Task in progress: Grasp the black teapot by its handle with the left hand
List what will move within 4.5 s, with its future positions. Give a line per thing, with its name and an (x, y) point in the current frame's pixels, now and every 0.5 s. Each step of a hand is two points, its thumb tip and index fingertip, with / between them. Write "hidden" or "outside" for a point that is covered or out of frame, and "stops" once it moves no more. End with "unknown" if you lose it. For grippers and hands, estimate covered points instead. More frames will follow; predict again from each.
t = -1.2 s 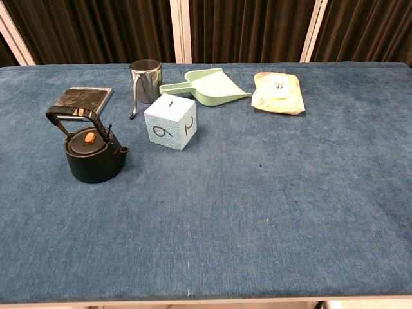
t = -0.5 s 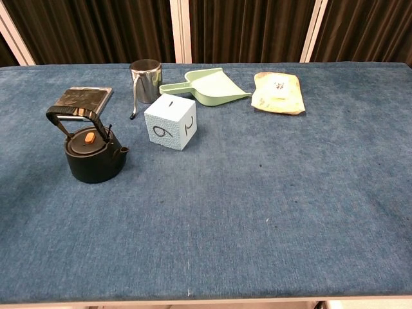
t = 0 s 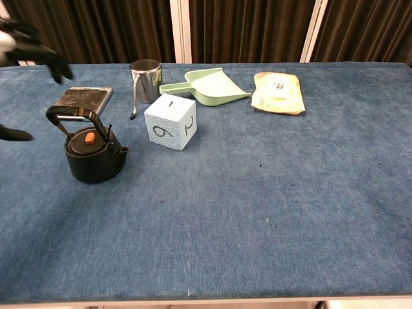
black teapot: (92, 150) (92, 150) (92, 150) (92, 150) (94, 151) (96, 153) (96, 155) (84, 147) (73, 135) (67, 126)
left robot hand: (32, 137)/(59, 82) (60, 147)/(72, 105) (77, 154)/(73, 122) (80, 162)/(68, 133) (86, 174)/(61, 144) (93, 188)/(60, 154) (116, 171)/(66, 145) (118, 118)/(64, 114) (104, 101)/(58, 96) (94, 96)/(54, 87)

